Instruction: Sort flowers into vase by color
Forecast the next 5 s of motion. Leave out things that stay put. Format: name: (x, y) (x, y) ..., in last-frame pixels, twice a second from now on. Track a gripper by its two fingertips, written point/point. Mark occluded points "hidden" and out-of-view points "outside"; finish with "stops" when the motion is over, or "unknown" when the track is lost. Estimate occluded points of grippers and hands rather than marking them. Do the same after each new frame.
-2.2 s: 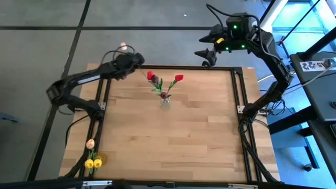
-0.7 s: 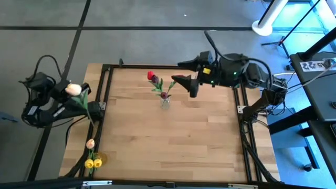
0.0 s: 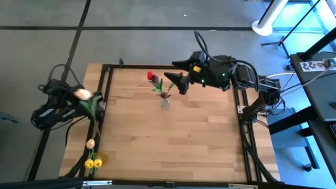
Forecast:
pale peach tulip: (90, 107) (94, 107) (94, 122) (93, 140) (91, 149) (88, 153) (88, 153) (89, 153) (90, 152) stops
robot's left gripper: (91, 116)/(91, 116) (99, 117)/(99, 117) (96, 132)/(96, 132) (94, 145)/(94, 145) (92, 151)/(92, 151) (90, 153)/(90, 153) (89, 156)/(88, 156) (90, 156)/(86, 157) (93, 154)/(89, 155) (97, 152)/(93, 153) (94, 150)/(91, 151)
robot's right gripper: (164, 74)/(172, 65) (164, 75)/(171, 65) (164, 82)/(169, 73) (164, 80)/(171, 72) (163, 82)/(171, 77) (167, 85)/(177, 81) (161, 88)/(171, 83) (159, 90)/(168, 84) (160, 81)/(171, 74) stops

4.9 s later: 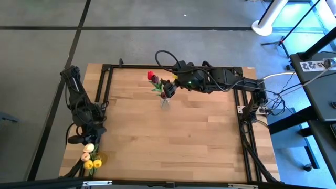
robot's left gripper: (94, 152)/(91, 153) (111, 135)/(108, 138) (125, 121)/(125, 122) (128, 114)/(128, 114) (129, 110)/(129, 111) (128, 116)/(128, 117) (123, 123)/(122, 124) (123, 123)/(123, 124) (125, 120)/(125, 121) (129, 121)/(128, 122) (131, 118)/(130, 119)
robot's right gripper: (161, 80)/(172, 72) (158, 78)/(168, 70) (156, 86)/(157, 85) (168, 99)/(168, 98) (199, 96)/(199, 96) (209, 101)/(209, 100) (215, 98)/(215, 98) (223, 99)/(223, 99) (214, 106)/(214, 106) (211, 110)/(211, 110) (210, 110)/(210, 110)

